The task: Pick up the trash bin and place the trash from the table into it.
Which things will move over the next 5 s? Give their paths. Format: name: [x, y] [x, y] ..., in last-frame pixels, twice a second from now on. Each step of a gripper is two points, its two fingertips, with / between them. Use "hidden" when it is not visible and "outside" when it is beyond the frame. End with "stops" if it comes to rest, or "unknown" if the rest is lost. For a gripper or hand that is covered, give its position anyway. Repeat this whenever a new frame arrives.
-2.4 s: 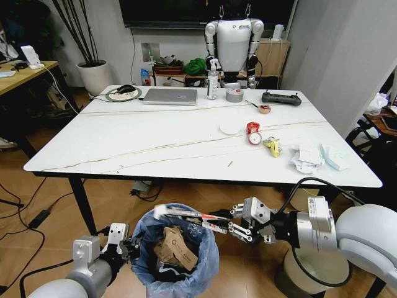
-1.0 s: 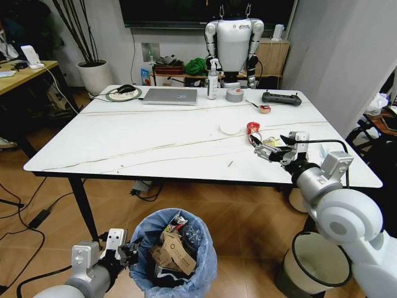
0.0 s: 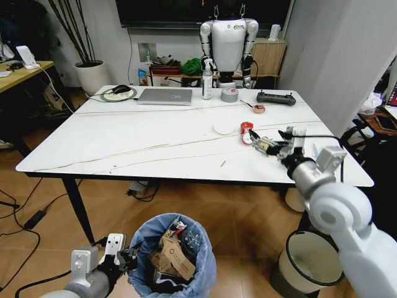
trash bin with blue liner: [172, 259] [173, 257] [173, 256] [173, 255] [174, 254] [173, 254] [174, 253] [175, 251] [173, 250] stops
black and red snack wrapper: [174, 230] [175, 228] [176, 227] [176, 226] [176, 224] [176, 223] [176, 222] [177, 220] [172, 220] [167, 221] hidden
crushed red can: [247, 133] [249, 133] [249, 133] [249, 133] [249, 133] [249, 133] [250, 124] [215, 110] [185, 151] [167, 199] [174, 220]
crumpled yellow wrapper: [267, 147] hidden hidden hidden hidden hidden hidden hidden hidden [275, 148] [275, 148]
robot's left gripper: [140, 243]/[140, 243] [141, 242]/[141, 242] [141, 240]/[141, 240] [142, 237]/[142, 237] [142, 237]/[142, 237] [142, 237]/[142, 237] [142, 235]/[142, 235] [143, 232]/[143, 232] [143, 229]/[143, 229] [138, 230]/[138, 230] [137, 232]/[137, 232]
robot's right gripper: [278, 134]/[253, 134] [263, 117]/[240, 117] [248, 130]/[228, 130] [257, 133]/[237, 132] [259, 136]/[239, 136] [256, 137]/[241, 137] [254, 133]/[244, 133] [229, 109]/[219, 112] [191, 165]/[183, 178] [177, 201]/[171, 217] [185, 204]/[176, 236]

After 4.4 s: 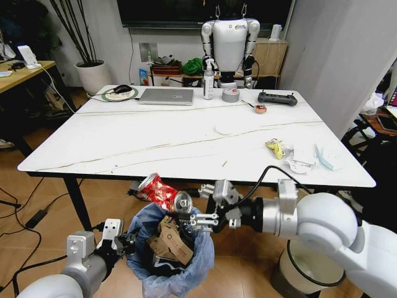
crushed red can: [164, 194] [175, 219] [170, 222] [171, 226] [172, 228] [172, 227] [172, 227] [171, 226] [172, 226] [171, 224] [170, 221]
white plastic cup lid: [226, 128] [226, 128] [226, 128] [226, 128] [226, 128] [226, 128] [226, 128] [225, 128] [227, 126] [207, 122] [169, 152]
robot's left gripper: [139, 228]/[139, 228] [137, 232]/[138, 232] [137, 233]/[137, 233] [138, 238]/[139, 238] [139, 239]/[139, 239] [139, 237]/[139, 237] [139, 237]/[139, 237] [138, 237]/[138, 237] [138, 236]/[138, 236] [139, 232]/[139, 232] [135, 233]/[135, 233]
robot's right gripper: [178, 196]/[172, 213] [182, 206]/[173, 234] [195, 179]/[179, 208] [232, 126]/[210, 130] [246, 118]/[225, 116] [232, 117]/[211, 116] [235, 125]/[216, 123] [236, 129]/[225, 128] [234, 129]/[233, 129] [219, 110]/[219, 110] [170, 140]/[170, 140]

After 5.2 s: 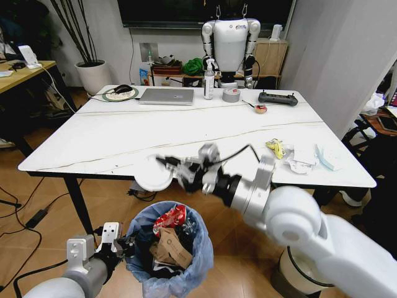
trash bin with blue liner: [170, 250] [175, 244] [175, 243] [174, 246] [174, 246] [174, 246] [174, 246] [174, 246] [175, 246] stops
crushed red can: [170, 220] [174, 212] stops
white plastic cup lid: [153, 174] [140, 207] [154, 223] [153, 228] [153, 228] [154, 228] [154, 228] [153, 228] [153, 228] [155, 226] [155, 225]
crumpled yellow wrapper: [275, 148] [275, 148] [275, 148] [275, 148] [275, 148] [275, 148] [270, 144] [264, 140] [249, 142] [197, 170] [156, 198]
robot's left gripper: [137, 232]/[137, 232] [142, 223]/[142, 223] [142, 221]/[142, 221] [141, 227]/[141, 227] [142, 227]/[142, 227] [142, 227]/[142, 227] [142, 226]/[142, 226] [141, 226]/[142, 226] [141, 226]/[141, 226] [141, 225]/[141, 225] [144, 223]/[144, 223]
robot's right gripper: [161, 160]/[161, 160] [147, 196]/[147, 196] [157, 189]/[146, 201] [206, 138]/[182, 147] [271, 130]/[247, 130] [280, 138]/[258, 138] [274, 144]/[263, 145] [270, 142]/[270, 142] [254, 131]/[254, 131] [185, 159]/[185, 159] [157, 192]/[157, 192]

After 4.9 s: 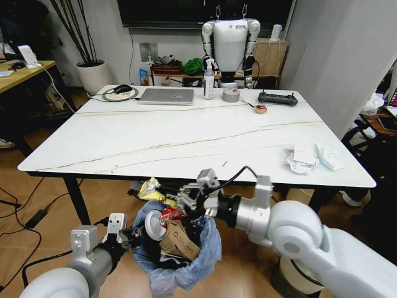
crushed red can: [176, 211] [176, 211] [176, 212] [176, 213] [176, 215] [177, 219] [176, 220] [175, 220] [174, 220] [174, 218] [175, 216]
white plastic cup lid: [156, 225] [154, 224] [154, 225] [154, 228] [154, 230] [154, 233] [154, 235] [153, 235] [153, 235] [153, 233] [153, 231]
crumpled yellow wrapper: [156, 192] [157, 221] [158, 233] [160, 236] [162, 238] [162, 243] [161, 244] [161, 245] [160, 244] [160, 243] [160, 241]
crumpled white paper: [301, 159] [301, 159] [298, 159] [292, 159] [287, 158] [268, 159] [270, 159] [272, 159] [274, 158] [244, 157] [209, 169]
light blue face mask: [330, 157] [330, 157] [327, 157] [321, 157] [315, 157] [298, 156] stops
robot's left gripper: [144, 223]/[144, 223] [144, 222]/[144, 222] [143, 224]/[143, 224] [142, 226]/[143, 226] [144, 227]/[144, 227] [144, 230]/[144, 230] [143, 232]/[143, 232] [143, 232]/[143, 232] [142, 232]/[142, 232] stops
robot's right gripper: [162, 188]/[162, 188] [159, 202]/[154, 209] [200, 145]/[181, 156] [282, 141]/[253, 146] [302, 154]/[271, 157] [304, 155]/[274, 155] [299, 146]/[274, 142] [287, 160]/[264, 157] [282, 158]/[272, 157] [276, 141]/[276, 141] [213, 163]/[213, 164]

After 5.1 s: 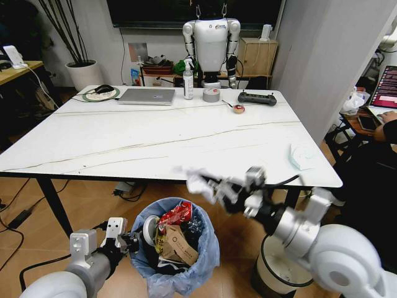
crumpled white paper: [197, 182] [171, 209] [166, 218] [173, 217] [181, 217] [179, 218] [179, 219] [179, 218] [179, 217] stops
light blue face mask: [301, 157] [301, 157] [301, 157] [301, 157] [301, 157] [301, 157] [301, 157] [301, 157] [300, 157] [298, 155] [267, 148]
robot's right gripper: [201, 178]/[201, 178] [181, 211]/[181, 211] [177, 218]/[176, 219] [187, 211]/[176, 226] [194, 203]/[175, 229] [219, 166]/[196, 181] [285, 139]/[262, 137] [300, 150]/[278, 147] [303, 154]/[288, 152] [295, 156]/[291, 156] [282, 145]/[282, 145]

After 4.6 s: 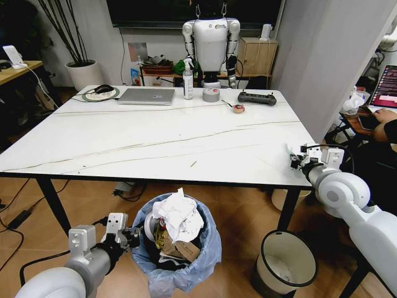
white plastic cup lid: [154, 226] [154, 225] [155, 225] [156, 225] [157, 226] [158, 226] [159, 224] [161, 222] [162, 222] [161, 223] [159, 225]
crumpled yellow wrapper: [161, 235] [161, 234] [162, 233] [163, 233] [164, 234] [163, 235] [164, 234] [166, 232] [167, 230] [167, 230] [165, 234]
crumpled white paper: [178, 215] [178, 214] [178, 213] [179, 214] [180, 215] [180, 215] [181, 213] stops
light blue face mask: [298, 155] [259, 147] [215, 150] [187, 184] [179, 200] [177, 207] [175, 210] [176, 210] [179, 211] [179, 211] [173, 215]
robot's left gripper: [144, 223]/[144, 223] [143, 223]/[144, 223] [144, 222]/[144, 222] [145, 221]/[145, 221] [146, 222]/[146, 222] [146, 223]/[146, 223] [147, 219]/[148, 219] [150, 219]/[150, 219] [150, 218]/[150, 218] [150, 219]/[150, 219] [148, 223]/[148, 223]
robot's right gripper: [295, 156]/[292, 156] [274, 142]/[274, 142] [214, 149]/[214, 149] [190, 199]/[190, 199] [182, 215]/[182, 216] [183, 220]/[183, 221] [175, 229]/[174, 230] [177, 214]/[165, 231] [182, 213]/[162, 244] [186, 208]/[165, 240] [208, 171]/[185, 190]

